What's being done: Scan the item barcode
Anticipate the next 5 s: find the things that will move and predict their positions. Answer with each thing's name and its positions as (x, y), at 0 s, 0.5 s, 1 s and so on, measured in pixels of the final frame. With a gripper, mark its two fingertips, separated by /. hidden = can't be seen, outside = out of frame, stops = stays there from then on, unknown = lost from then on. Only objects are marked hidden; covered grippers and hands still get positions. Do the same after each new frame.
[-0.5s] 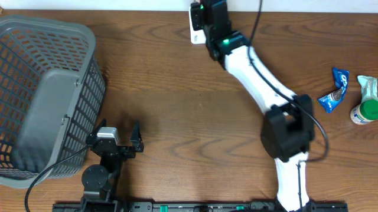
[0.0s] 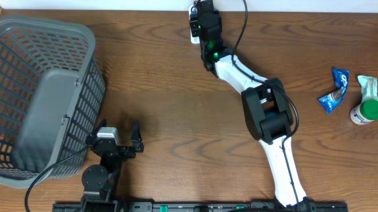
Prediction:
robot's right gripper: (198, 9)/(211, 7) (207, 19)/(221, 16) (291, 21)/(305, 20) (345, 57)/(358, 61) (347, 62)/(372, 74) (315, 12)/(349, 24) (293, 5)/(333, 14) outside/(354, 3) (333, 56)/outside (310, 107)/(349, 109) (293, 111)/(327, 114)

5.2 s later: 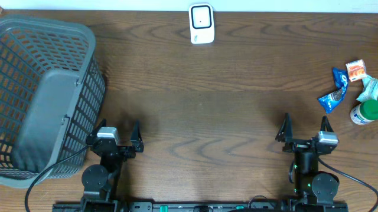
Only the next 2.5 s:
robot's right gripper: (288, 113)/(321, 116) (281, 119)/(313, 121) stops

